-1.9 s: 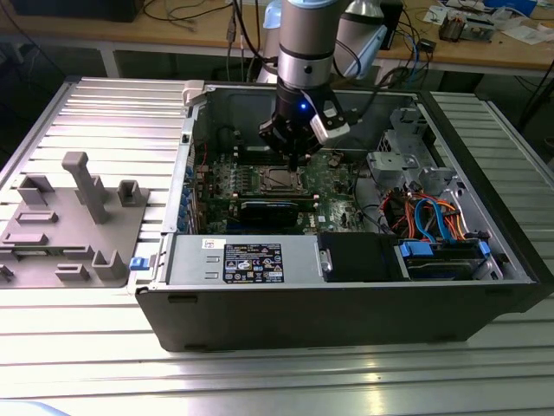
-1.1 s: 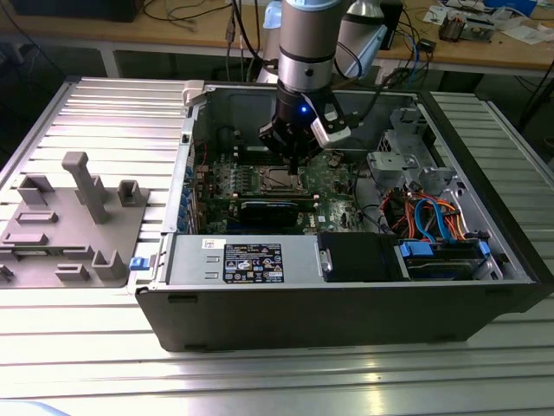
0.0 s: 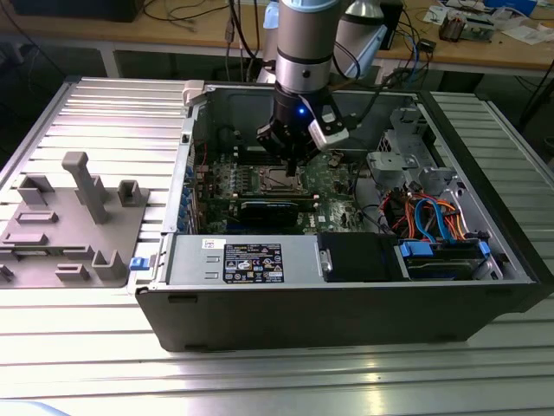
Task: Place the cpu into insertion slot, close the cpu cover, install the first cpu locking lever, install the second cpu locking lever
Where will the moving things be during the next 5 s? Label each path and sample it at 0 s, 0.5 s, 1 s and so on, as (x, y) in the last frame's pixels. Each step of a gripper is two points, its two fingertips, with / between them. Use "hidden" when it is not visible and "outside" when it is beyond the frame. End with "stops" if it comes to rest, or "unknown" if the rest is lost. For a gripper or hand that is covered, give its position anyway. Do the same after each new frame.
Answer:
black robot gripper: (289, 176)/(293, 176) (280, 181)/(283, 181) (274, 184)/(278, 184) (274, 186)/(277, 186) (273, 187)/(277, 187) (273, 187)/(276, 187) (272, 188)/(276, 188) (271, 188)/(274, 188) stops

